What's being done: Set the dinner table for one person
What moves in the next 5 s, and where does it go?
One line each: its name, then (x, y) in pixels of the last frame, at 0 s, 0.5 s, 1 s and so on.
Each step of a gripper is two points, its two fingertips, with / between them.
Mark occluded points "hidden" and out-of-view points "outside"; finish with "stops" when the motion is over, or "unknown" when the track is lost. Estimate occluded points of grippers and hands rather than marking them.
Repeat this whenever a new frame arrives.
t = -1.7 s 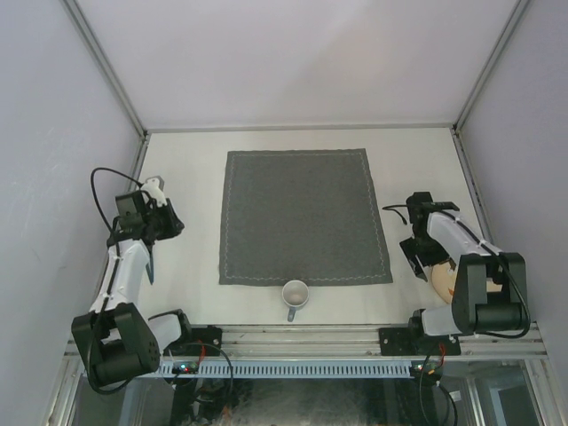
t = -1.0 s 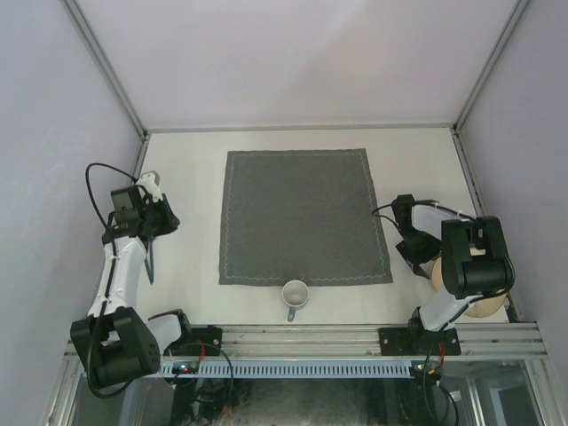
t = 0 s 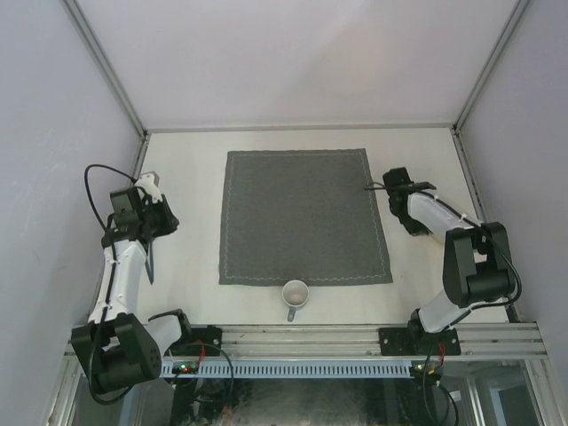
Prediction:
tan plate with bird pattern: (446, 222) (421, 184) (354, 180) (306, 189) (295, 197) (295, 210) (297, 210) (292, 211) stops
robot's right gripper: (429, 231)/(430, 231) (412, 191)/(413, 190) (339, 181)/(339, 180) (305, 212)/(305, 211) (291, 219)/(291, 218) (297, 230)/(297, 229) (301, 233)/(301, 230) (276, 211)/(281, 180) (322, 159)/(345, 146) (324, 178)/(339, 178) (313, 192)/(325, 191)

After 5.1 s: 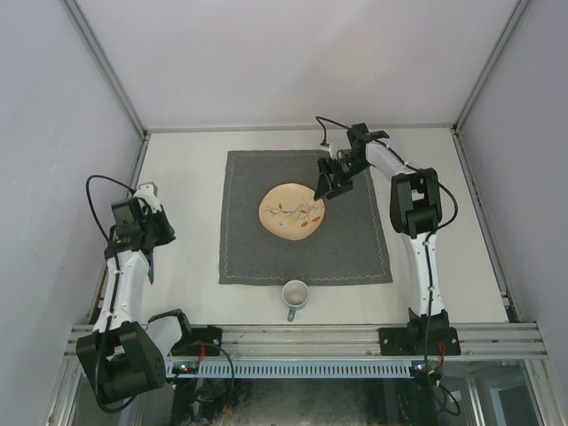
tan plate with bird pattern: (292, 211) (292, 211) (291, 212) (288, 214) (287, 214) (285, 208) (285, 200) (292, 192) (299, 183) (284, 180) (282, 184)
robot's right gripper: (316, 199)/(328, 198) (314, 202)/(325, 201) (312, 206)/(319, 206) (315, 208)/(316, 208) (317, 201)/(317, 201) (323, 193)/(323, 193) (309, 191)/(310, 192) (321, 188)/(321, 189) (320, 183)/(321, 184) (303, 180)/(304, 180) (307, 189)/(307, 189)

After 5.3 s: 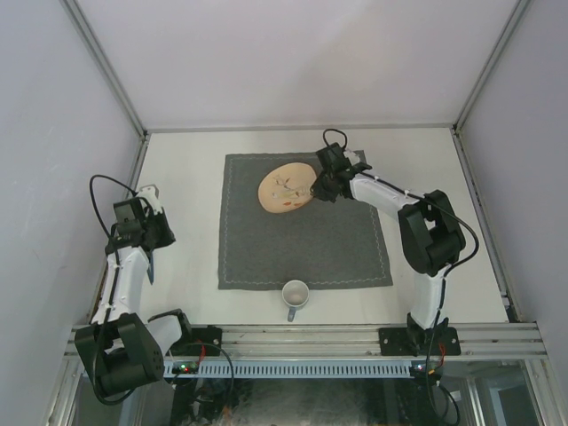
tan plate with bird pattern: (288, 187) (287, 191) (285, 191) (284, 191) (284, 191) (284, 191) (283, 191) (284, 194) (289, 197) (295, 165) (372, 179)
robot's right gripper: (315, 194)/(315, 194) (312, 206)/(312, 206) (301, 199)/(314, 209) (306, 198)/(320, 209) (326, 106)/(338, 113) (314, 155)/(322, 162) (300, 178)/(309, 181) (308, 184)/(308, 185) (312, 185)/(312, 186) (324, 151)/(325, 151) (396, 177)/(396, 178)

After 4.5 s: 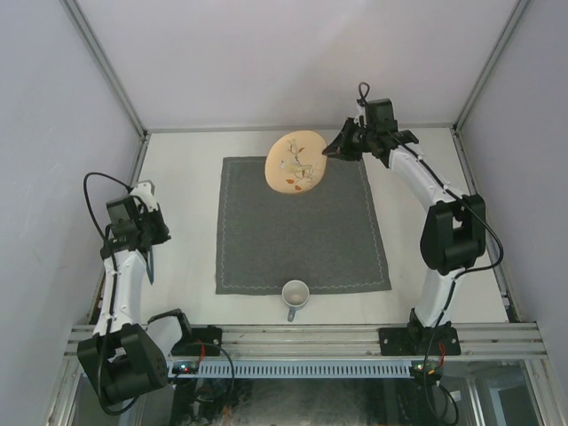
tan plate with bird pattern: (296, 162) (378, 181) (408, 189) (410, 191) (407, 190) (395, 183) (392, 182) (392, 182) (392, 182) (392, 182) (387, 182)
robot's right gripper: (326, 152)/(327, 153) (402, 178)/(403, 179) (433, 191)/(433, 192) (437, 200)/(437, 200) (426, 212)/(426, 213) (407, 202)/(409, 205) (418, 169)/(425, 194) (435, 157)/(447, 168) (427, 182)/(438, 191) (424, 186)/(432, 192) (406, 183)/(414, 188)

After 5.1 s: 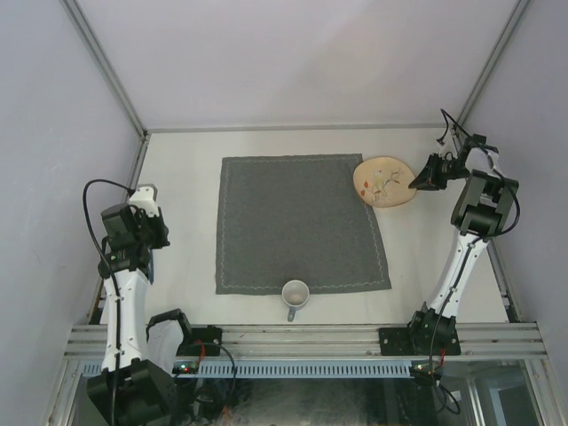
tan plate with bird pattern: (384, 182) (390, 180) (395, 177) (357, 181) (313, 199) (294, 206) (282, 214) (290, 206) (294, 202) (295, 204) (296, 206)
robot's right gripper: (411, 187)/(412, 188) (425, 188)/(426, 189) (426, 190)/(427, 191) (387, 169)/(388, 169) (342, 199)/(342, 199) (328, 200)/(328, 200) (307, 214)/(308, 214) (315, 205)/(315, 205) (318, 206)/(318, 207) (321, 211)/(321, 211) (321, 219)/(323, 221)

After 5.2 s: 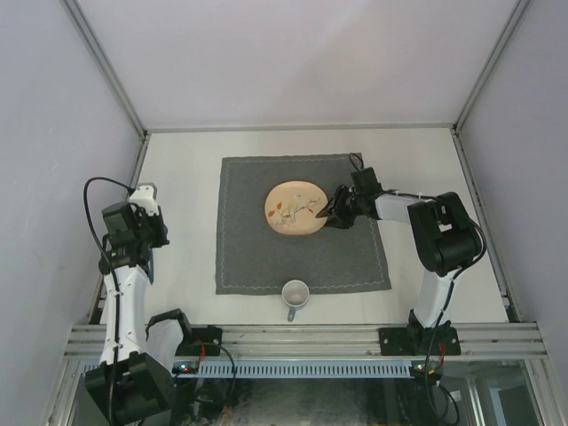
robot's left gripper: (162, 229)/(166, 229) (163, 228)/(167, 228) (178, 221)/(181, 221) (177, 216)/(180, 216) (174, 220)/(178, 220) (175, 224)/(178, 224) (174, 226)/(178, 227) stops
robot's right gripper: (317, 216)/(326, 223) (331, 172)/(341, 182) (374, 146)/(388, 153) (377, 145)/(389, 148) (360, 157)/(372, 155) (363, 161)/(376, 158) (354, 164)/(366, 160) (354, 170)/(363, 166) (356, 171)/(362, 169) (361, 172)/(362, 171) (359, 173)/(370, 170)

